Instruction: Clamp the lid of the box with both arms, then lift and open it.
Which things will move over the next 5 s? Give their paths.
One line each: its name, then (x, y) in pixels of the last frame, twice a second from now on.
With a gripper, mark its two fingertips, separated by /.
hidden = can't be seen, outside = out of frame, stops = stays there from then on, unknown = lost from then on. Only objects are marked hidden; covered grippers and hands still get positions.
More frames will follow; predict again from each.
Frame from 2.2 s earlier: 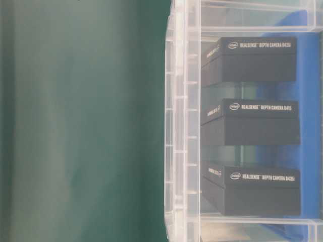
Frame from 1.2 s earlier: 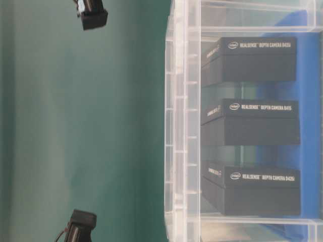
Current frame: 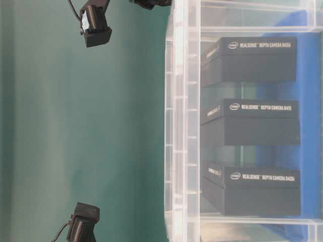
clear plastic box lid: (176, 121) (176, 121) (168, 121) (153, 121) (144, 121) (141, 121) (139, 123) (138, 124) (143, 124) (149, 124) (171, 124)

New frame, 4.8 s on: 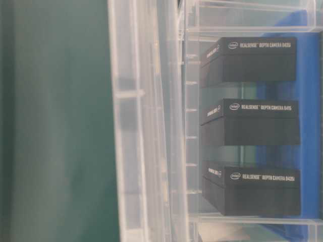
clear plastic box lid: (155, 124) (213, 125) (276, 126) (312, 128) (320, 129) hidden hidden hidden hidden hidden hidden
right gripper: outside outside outside outside outside outside outside outside outside (40, 35)/(34, 40) (66, 36)/(61, 41)

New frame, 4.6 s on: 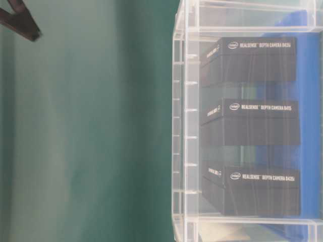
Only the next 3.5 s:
right gripper: (40, 35)/(34, 40) (70, 37)/(65, 41) (100, 38)/(95, 43) (123, 39)/(118, 43) (122, 35)/(117, 40) (121, 32)/(115, 37) stops

